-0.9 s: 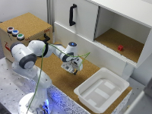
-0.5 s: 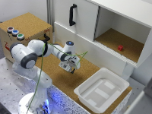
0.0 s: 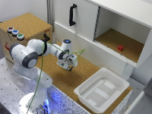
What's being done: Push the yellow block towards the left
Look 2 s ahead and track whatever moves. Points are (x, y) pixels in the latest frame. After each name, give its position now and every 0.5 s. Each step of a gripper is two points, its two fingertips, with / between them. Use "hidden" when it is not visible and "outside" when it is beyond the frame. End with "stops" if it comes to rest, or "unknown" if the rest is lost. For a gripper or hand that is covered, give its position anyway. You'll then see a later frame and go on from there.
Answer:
gripper: (68, 65)/(68, 65) (65, 62)/(65, 62) (61, 59)/(61, 59) (64, 57)/(64, 57) (67, 58)/(61, 55)

